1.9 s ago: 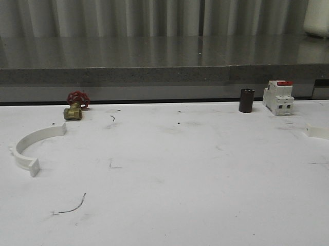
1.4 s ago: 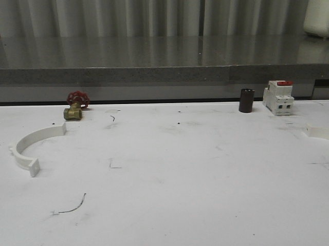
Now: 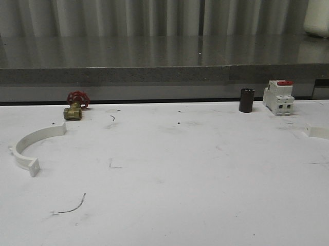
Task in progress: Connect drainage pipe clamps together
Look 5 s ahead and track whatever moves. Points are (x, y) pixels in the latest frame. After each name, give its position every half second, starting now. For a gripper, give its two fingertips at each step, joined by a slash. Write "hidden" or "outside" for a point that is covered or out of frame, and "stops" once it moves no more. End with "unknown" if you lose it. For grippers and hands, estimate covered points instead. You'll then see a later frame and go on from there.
white half-ring pipe clamp: (36, 148) (36, 148) (36, 148) (36, 148) (36, 148) (38, 149) (83, 134) (161, 127) (195, 133) (200, 140) (201, 144)
robot's left gripper: outside outside outside outside/(14, 124) (4, 151)/(33, 151) (15, 153)/(26, 153) (48, 143)/(57, 143) (142, 113)/(152, 115) (177, 139)/(186, 139) (176, 144)/(186, 144) (172, 148)/(191, 147)

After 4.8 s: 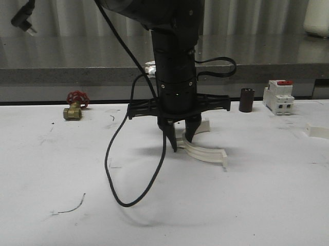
robot's left gripper: (176, 147)/(186, 147) (174, 130)/(195, 132) outside outside outside outside stops

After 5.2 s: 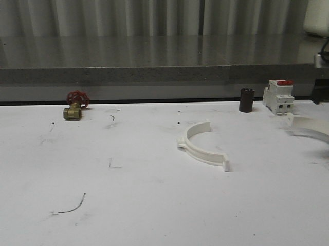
white half-ring pipe clamp: (318, 131) (262, 117) (249, 128) (240, 138) (237, 142) (236, 141) (235, 141) (234, 141) (234, 144) stops
robot's right gripper: outside (274, 122)/(288, 124) (254, 133)/(267, 135) (252, 143)/(266, 144) (249, 144)/(262, 146) (248, 144)/(261, 145) (247, 143)/(260, 145) (246, 143)/(259, 145) (246, 144)/(259, 145) (239, 143)/(260, 146) (253, 75)/(273, 75)

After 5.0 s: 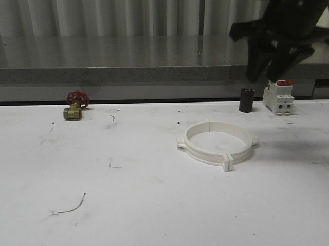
robot's right gripper: (252, 77)/(272, 77) outside outside outside outside stops

